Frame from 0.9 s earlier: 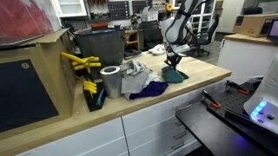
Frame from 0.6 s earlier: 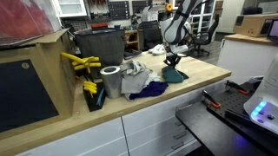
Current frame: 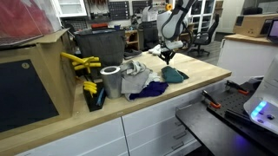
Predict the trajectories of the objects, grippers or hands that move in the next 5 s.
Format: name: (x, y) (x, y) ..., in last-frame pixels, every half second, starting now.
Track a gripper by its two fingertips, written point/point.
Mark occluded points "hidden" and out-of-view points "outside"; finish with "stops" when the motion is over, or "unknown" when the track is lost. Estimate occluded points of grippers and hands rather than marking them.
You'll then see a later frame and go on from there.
teal cloth: (174, 75) (174, 75) (174, 75) (173, 74) (173, 69) (174, 64) (173, 62) stops
gripper: (168, 64)/(167, 64) (168, 66)/(168, 66) (171, 70)/(171, 70) (170, 71)/(170, 71) (173, 66)/(173, 66) (174, 62)/(174, 62) (173, 59)/(173, 59) (169, 55)/(169, 55) (168, 52)/(168, 52) (173, 47)/(173, 47) (178, 43)/(178, 43)

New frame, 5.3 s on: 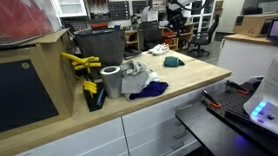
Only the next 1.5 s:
gripper: (178, 37)/(178, 37) (181, 29)/(181, 29) (183, 27)/(182, 27) (190, 30)/(183, 33)

